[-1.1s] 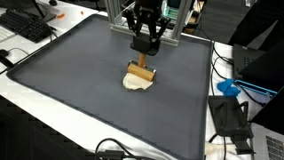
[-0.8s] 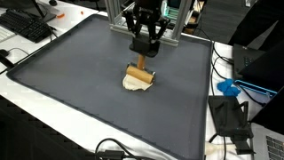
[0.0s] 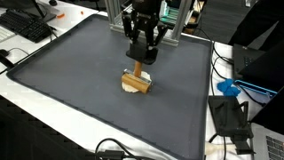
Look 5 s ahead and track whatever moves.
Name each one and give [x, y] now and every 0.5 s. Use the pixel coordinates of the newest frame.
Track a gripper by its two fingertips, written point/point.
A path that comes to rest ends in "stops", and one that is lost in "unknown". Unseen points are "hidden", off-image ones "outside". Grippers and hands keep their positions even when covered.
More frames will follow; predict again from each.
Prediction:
wooden roller with handle: [137, 77] [136, 78] [135, 79] [134, 78] [131, 64] [132, 44] [134, 29] [140, 19] [146, 13] [153, 10] [159, 9]
black robot gripper: [134, 46]/[149, 52] [133, 47]/[148, 52] [132, 47]/[147, 53] [130, 44]/[146, 50] [129, 25]/[147, 31] outside outside outside outside outside outside

